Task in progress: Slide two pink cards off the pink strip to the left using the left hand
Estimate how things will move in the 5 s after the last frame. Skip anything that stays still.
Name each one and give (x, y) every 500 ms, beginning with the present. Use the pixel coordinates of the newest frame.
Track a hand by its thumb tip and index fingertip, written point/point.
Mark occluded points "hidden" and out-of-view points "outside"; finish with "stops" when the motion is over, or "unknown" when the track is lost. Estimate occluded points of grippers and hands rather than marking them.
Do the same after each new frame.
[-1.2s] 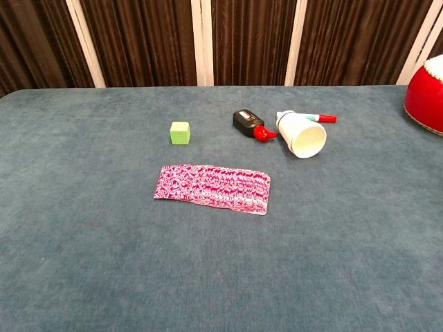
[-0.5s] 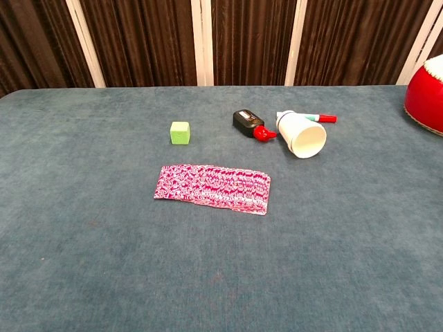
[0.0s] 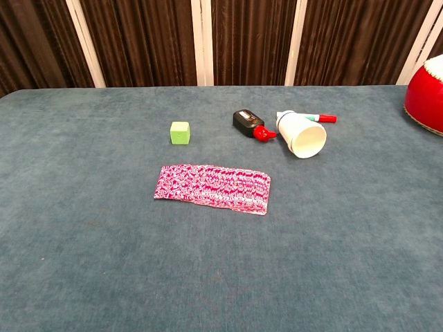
pink patterned card: (172, 182) (172, 182) (172, 182) (172, 182) (172, 182) (152, 181) (122, 179) (75, 186) (54, 188) stops
left robot hand: outside (42, 130)/(75, 112) (107, 161)/(145, 150) (137, 179)/(172, 167) (144, 190)/(176, 179) (124, 193)/(155, 181) (92, 194)/(123, 181) (39, 198)/(77, 184) (19, 183)/(63, 168) (82, 166)/(124, 149) (137, 185)/(174, 169)

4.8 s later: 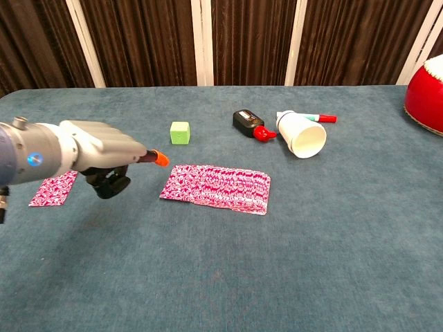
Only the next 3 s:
pink patterned card: (180, 183) (180, 183) (161, 175) (144, 165) (130, 156) (128, 152) (127, 151)
left robot hand: (129, 180)/(167, 164) (153, 194)/(188, 180) (132, 191)/(164, 176) (117, 180)/(147, 165) (103, 160)/(132, 146) (101, 128)/(132, 110) (44, 116)/(91, 76)

